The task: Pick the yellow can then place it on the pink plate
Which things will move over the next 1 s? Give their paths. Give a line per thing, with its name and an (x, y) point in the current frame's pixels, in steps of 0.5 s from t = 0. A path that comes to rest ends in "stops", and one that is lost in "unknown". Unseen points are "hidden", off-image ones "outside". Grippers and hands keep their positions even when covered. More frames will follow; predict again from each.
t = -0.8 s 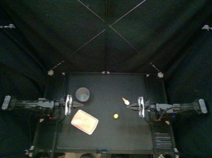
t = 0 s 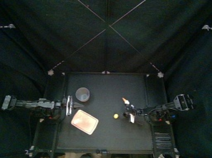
robot's right gripper: (124, 116) (123, 115) (120, 116)

